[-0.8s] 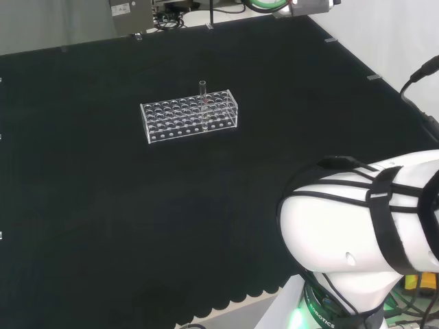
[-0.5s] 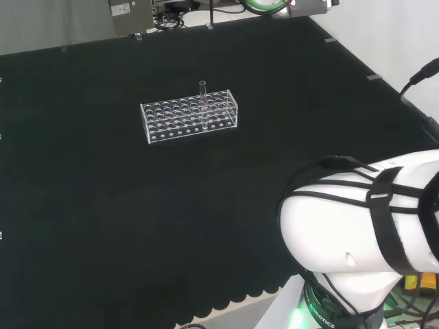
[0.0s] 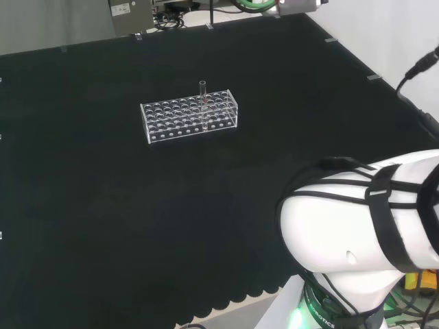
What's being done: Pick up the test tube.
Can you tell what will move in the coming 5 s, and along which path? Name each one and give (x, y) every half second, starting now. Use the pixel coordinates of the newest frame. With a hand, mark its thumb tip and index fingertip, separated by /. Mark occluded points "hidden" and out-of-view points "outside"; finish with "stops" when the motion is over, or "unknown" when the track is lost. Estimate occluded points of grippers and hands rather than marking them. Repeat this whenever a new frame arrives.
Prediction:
five-fingered robot hand: outside outside outside (193, 24)/(226, 5) (199, 43)/(227, 20) (204, 61)/(226, 34) (204, 79)/(221, 47) (199, 91)/(211, 57) (201, 97)/(210, 64) (210, 96)/(218, 63) (206, 98)/(214, 65)

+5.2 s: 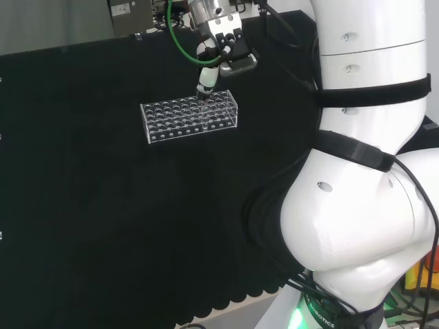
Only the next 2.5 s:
clear glass test tube: (204, 106) (204, 106) (204, 106) (203, 101) (202, 96) (202, 91)
five-fingered robot hand: (202, 99)/(211, 66) (200, 102)/(208, 71) (200, 102)/(209, 77) (198, 97)/(206, 77) (196, 91)/(203, 76) (194, 86)/(200, 75)

